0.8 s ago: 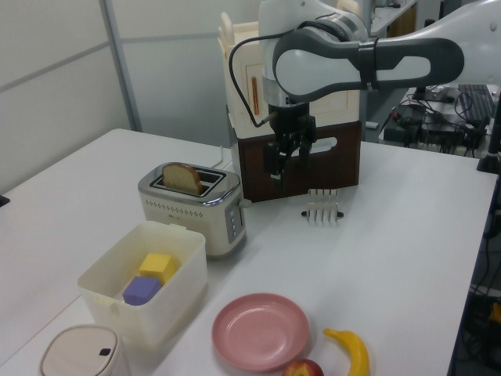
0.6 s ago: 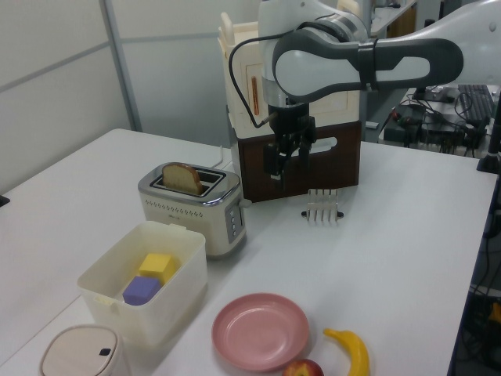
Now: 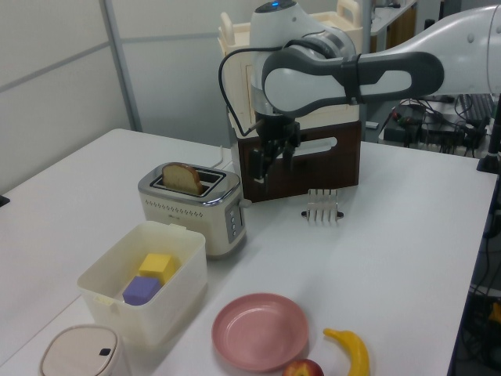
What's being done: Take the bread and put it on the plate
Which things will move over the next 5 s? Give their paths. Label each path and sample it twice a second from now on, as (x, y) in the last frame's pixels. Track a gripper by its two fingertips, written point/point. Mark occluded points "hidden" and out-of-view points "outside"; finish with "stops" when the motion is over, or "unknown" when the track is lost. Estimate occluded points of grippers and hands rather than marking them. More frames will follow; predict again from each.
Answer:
slice of bread: (183, 192) (183, 192) (183, 192) (183, 192) (183, 191) (179, 170) (176, 135) (204, 171) (238, 234) (272, 286) (252, 312)
gripper: (286, 168)/(263, 188) (248, 167)/(224, 186) (220, 174)/(197, 192) (204, 175)/(186, 189) (195, 180)/(187, 187) (189, 162)/(187, 164) (188, 124)/(185, 126) (208, 142)/(205, 144) (235, 210)/(233, 213) (263, 256)/(262, 260) (256, 283)/(254, 299)

